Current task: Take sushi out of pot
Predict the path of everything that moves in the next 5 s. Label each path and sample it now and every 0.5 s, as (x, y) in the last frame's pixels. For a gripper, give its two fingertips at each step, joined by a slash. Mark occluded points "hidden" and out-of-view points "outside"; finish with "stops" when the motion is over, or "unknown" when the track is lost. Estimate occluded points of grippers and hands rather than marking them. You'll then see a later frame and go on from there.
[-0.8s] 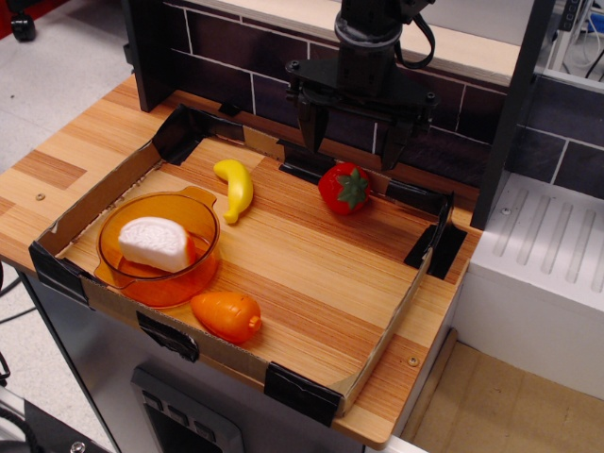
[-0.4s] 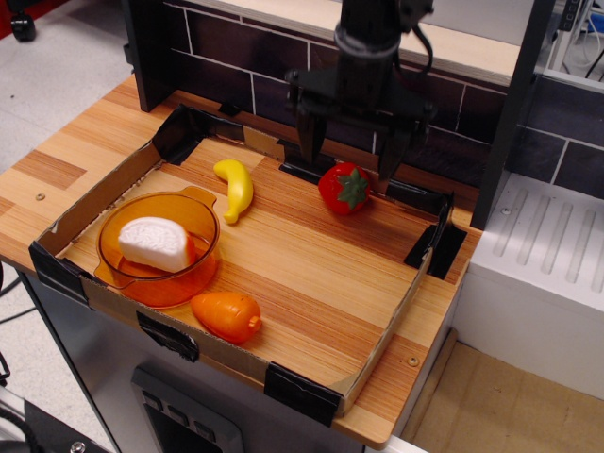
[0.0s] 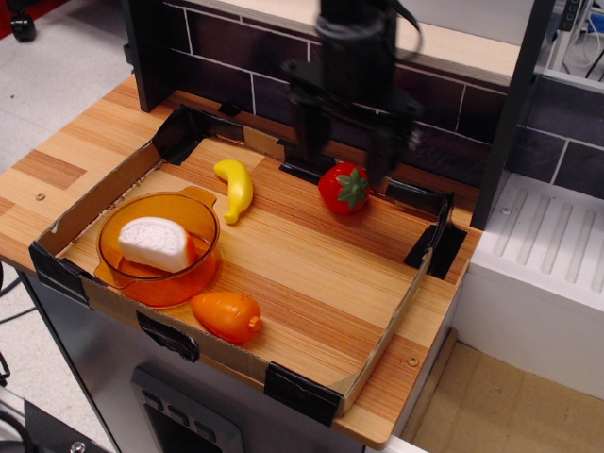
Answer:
white and orange sushi: (157, 243) (157, 243) (157, 243) (157, 243) (157, 243) (161, 240) (158, 243) (155, 215) (163, 157) (209, 151) (271, 189)
black robot gripper: (311, 159)/(377, 186) (266, 132)/(296, 172) (227, 128)/(200, 169) (194, 162)/(159, 208) (182, 197)/(143, 246) (186, 215)/(149, 262) (185, 229)/(154, 266) (180, 204)/(156, 234) (182, 144)/(163, 170) (224, 138)/(209, 164) (287, 177)/(274, 204)

